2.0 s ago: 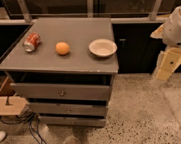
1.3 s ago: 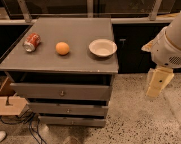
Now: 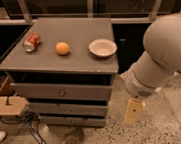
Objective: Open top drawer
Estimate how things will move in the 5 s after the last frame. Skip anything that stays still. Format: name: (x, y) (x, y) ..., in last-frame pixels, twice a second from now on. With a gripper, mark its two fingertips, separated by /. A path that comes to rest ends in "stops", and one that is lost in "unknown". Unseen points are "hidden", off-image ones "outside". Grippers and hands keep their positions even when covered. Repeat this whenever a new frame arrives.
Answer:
robot gripper with yellow fingers: (128, 125)/(121, 76) (112, 130)/(111, 84) (102, 129)/(105, 87) (95, 126)/(101, 88) (90, 125)/(97, 88) (84, 122)/(93, 88) (77, 116)/(87, 84) (76, 112)/(85, 81) (76, 109)/(86, 80) (77, 108)/(86, 81) (79, 107)/(86, 84)

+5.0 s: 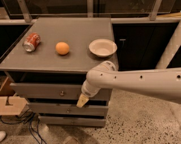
gray wooden drawer: (63, 87) (62, 87) (62, 87) (62, 87) (62, 88) (62, 88) (62, 89) (62, 90) (61, 91) (61, 92) (61, 93)
robot gripper with yellow fingers: (79, 107)/(86, 84) (83, 97)/(86, 90) (84, 94)/(85, 91) (84, 94)/(85, 91) (84, 94)/(85, 91) (84, 94)/(85, 91) (84, 95)/(85, 92) (85, 97)/(86, 94) (85, 99)/(86, 95) (85, 101)/(86, 97) (85, 102)/(87, 99)

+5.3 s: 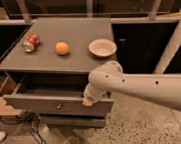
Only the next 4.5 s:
gray wooden drawer: (61, 93) (60, 94) (60, 95) (60, 96) (60, 97) (59, 98) (59, 98) (59, 99) (58, 100) (58, 102)
robot gripper with yellow fingers: (86, 103)/(87, 100) (86, 104)/(87, 101) (87, 105)/(88, 102) (87, 108)/(88, 104) (88, 111)/(89, 107) (88, 113)/(90, 110) (89, 113)/(90, 110) (89, 114)/(90, 111) (90, 115)/(91, 112) (90, 115)/(91, 113)

